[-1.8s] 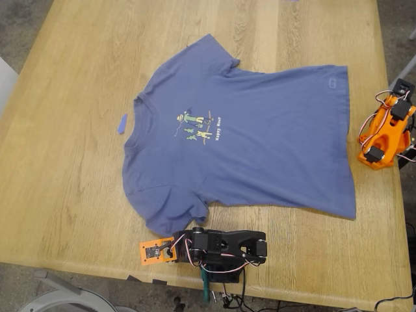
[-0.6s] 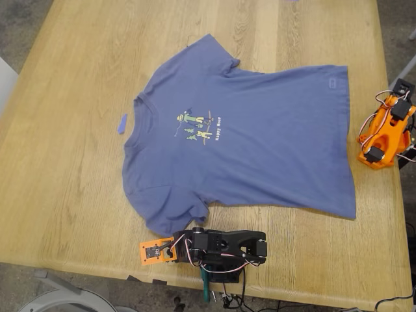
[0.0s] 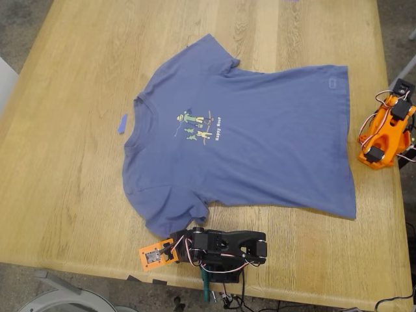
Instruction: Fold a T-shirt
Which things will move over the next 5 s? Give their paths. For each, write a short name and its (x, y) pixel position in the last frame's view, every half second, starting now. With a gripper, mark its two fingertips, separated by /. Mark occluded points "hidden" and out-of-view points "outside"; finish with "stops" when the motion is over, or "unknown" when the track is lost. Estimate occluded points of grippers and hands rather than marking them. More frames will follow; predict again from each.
left gripper: (165, 253)/(163, 244) (150, 242)/(151, 229) (143, 236)/(148, 215) (146, 223)/(159, 195) (153, 194)/(171, 171) (153, 178)/(173, 158) (139, 177)/(156, 156) (126, 177)/(142, 157) (117, 175)/(133, 157) (118, 175)/(132, 157) (121, 173)/(134, 158)
right gripper: (386, 99)/(390, 100) (376, 87)/(391, 88) (366, 75)/(391, 77) (355, 78)/(383, 70) (345, 101)/(359, 69) (310, 129)/(301, 96) (281, 151)/(265, 121) (270, 161)/(254, 132) (270, 163)/(256, 135) (270, 163)/(257, 136) (264, 162)/(255, 136)

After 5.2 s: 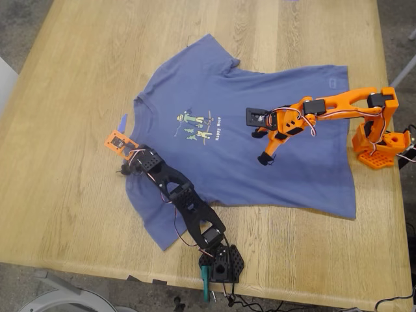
left gripper: (122, 171)/(133, 159) (133, 163)/(136, 157) (136, 160)/(139, 155) (139, 156)/(142, 152) (142, 154)/(145, 150) (145, 153)/(148, 150) (147, 153)/(150, 150) (153, 151)/(156, 148) (160, 151)/(164, 148) (168, 150)/(172, 146) (171, 144)/(175, 140)
right gripper: (260, 161)/(253, 135) (254, 161)/(250, 136) (252, 165)/(249, 141) (250, 169)/(249, 146) (248, 169)/(249, 148) (248, 174)/(250, 152) (249, 172)/(251, 156) (250, 172)/(250, 157) (252, 168)/(251, 159) (253, 165)/(251, 159) (256, 158)/(254, 154)

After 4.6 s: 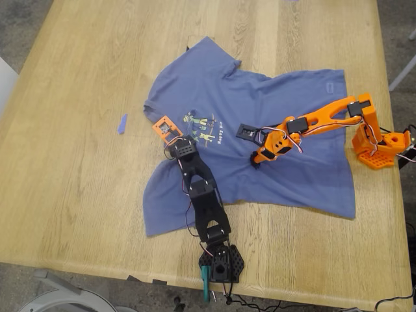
blue T-shirt: (240, 138) (242, 136) (243, 132) (241, 126) (251, 116) (258, 111) (265, 107) stops
left gripper: (170, 150)/(174, 146) (171, 142)/(176, 139) (178, 132)/(182, 129) (191, 119)/(196, 116) (224, 108)/(230, 107) (253, 117)/(258, 117) (281, 126)/(287, 128) (285, 131)/(291, 133) (278, 127)/(302, 134) (282, 132)/(311, 143) (283, 131)/(310, 144)
right gripper: (253, 164)/(252, 159) (257, 157)/(255, 153) (254, 144)/(253, 140) (244, 121)/(242, 117) (243, 97)/(242, 93) (246, 89)/(245, 85) (248, 81)/(248, 76) (253, 81)/(252, 77) (254, 84)/(253, 80) stops

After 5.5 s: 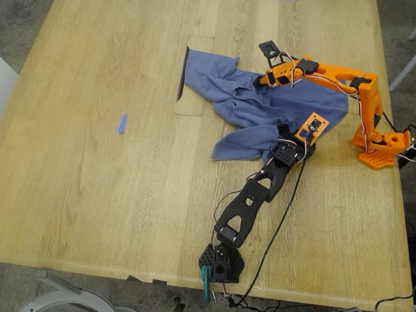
blue T-shirt: (266, 107) (265, 105) (264, 103) (261, 103) (257, 103) (253, 104) (254, 106) stops
left gripper: (281, 127)/(306, 143) (281, 123)/(296, 133) (280, 123)/(288, 129) (273, 121)/(279, 125) (266, 114)/(271, 117) (262, 102)/(268, 105) (263, 101)/(269, 103) (265, 101)/(271, 103) (267, 101)/(273, 104) (269, 102)/(275, 104) (273, 103)/(279, 106)
right gripper: (255, 84)/(255, 81) (256, 84)/(255, 81) (257, 84)/(257, 81) (262, 80)/(262, 76) (268, 72)/(268, 67) (277, 62)/(279, 55) (286, 62)/(288, 55) (283, 66)/(286, 59) (272, 70)/(280, 60) (258, 80)/(268, 66) (245, 85)/(255, 72)

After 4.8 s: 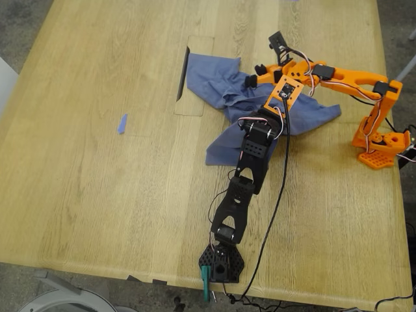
blue T-shirt: (257, 107) (257, 108) (259, 109) (257, 105) (251, 102) (249, 96) (262, 89) (281, 80) (307, 83) (329, 88) (337, 105)
left gripper: (272, 103)/(278, 105) (274, 103)/(280, 106) (277, 104)/(283, 107) (273, 101)/(279, 104) (261, 94)/(267, 96) (256, 87)/(262, 90) (252, 81)/(259, 83) (252, 73)/(260, 76) (271, 74)/(279, 77) (300, 89)/(308, 94) (322, 117)/(328, 124)
right gripper: (246, 82)/(255, 69) (243, 90)/(254, 79) (247, 91)/(251, 86) (249, 73)/(252, 69) (250, 58)/(253, 53) (260, 35)/(264, 29) (282, 17)/(286, 12) (310, 2)/(314, 0) (345, 3)/(349, 0) (372, 9)/(376, 3) (375, 30)/(378, 23)

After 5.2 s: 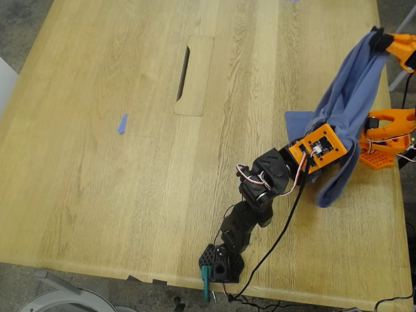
blue T-shirt: (337, 114) (328, 138) (317, 144) (305, 150) (294, 155) (277, 141) (262, 129) (255, 122) (254, 119) (258, 121) (265, 122)
left gripper: (327, 129)/(332, 136) (317, 130)/(322, 136) (290, 131)/(296, 135) (263, 132)/(269, 135) (237, 133)/(242, 134) (213, 116)/(219, 115) (194, 105)/(200, 104) (185, 98)/(191, 96) (185, 93)/(191, 92) (196, 91)/(201, 90) (209, 94)/(215, 93)
right gripper: (371, 43)/(374, 35) (369, 70)/(371, 62) (337, 79)/(340, 73) (306, 89)/(308, 83) (274, 99)/(276, 93) (250, 83)/(252, 77) (236, 72)/(239, 66) (230, 66)/(233, 61) (231, 61)/(234, 56) (243, 56)/(244, 51) (263, 57)/(264, 52)

